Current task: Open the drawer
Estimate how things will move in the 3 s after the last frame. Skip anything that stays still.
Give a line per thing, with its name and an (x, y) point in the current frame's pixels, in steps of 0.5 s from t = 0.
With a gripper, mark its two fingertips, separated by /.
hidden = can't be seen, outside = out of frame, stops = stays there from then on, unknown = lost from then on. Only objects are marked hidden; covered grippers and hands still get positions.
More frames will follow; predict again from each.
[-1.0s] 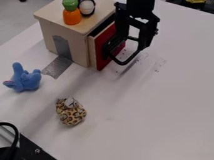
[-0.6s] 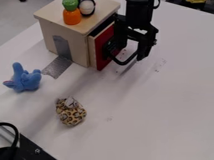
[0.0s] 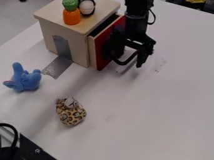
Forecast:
wooden drawer with red front: (91, 35) (96, 36) (104, 39) (108, 40) (111, 41) (114, 42) (115, 42)
black robot gripper: (118, 58)/(138, 67) (128, 63)/(142, 69) (143, 67)/(149, 70) (148, 69)/(154, 72) (150, 69)/(156, 72) (154, 70)/(160, 73) (155, 70)/(162, 73)

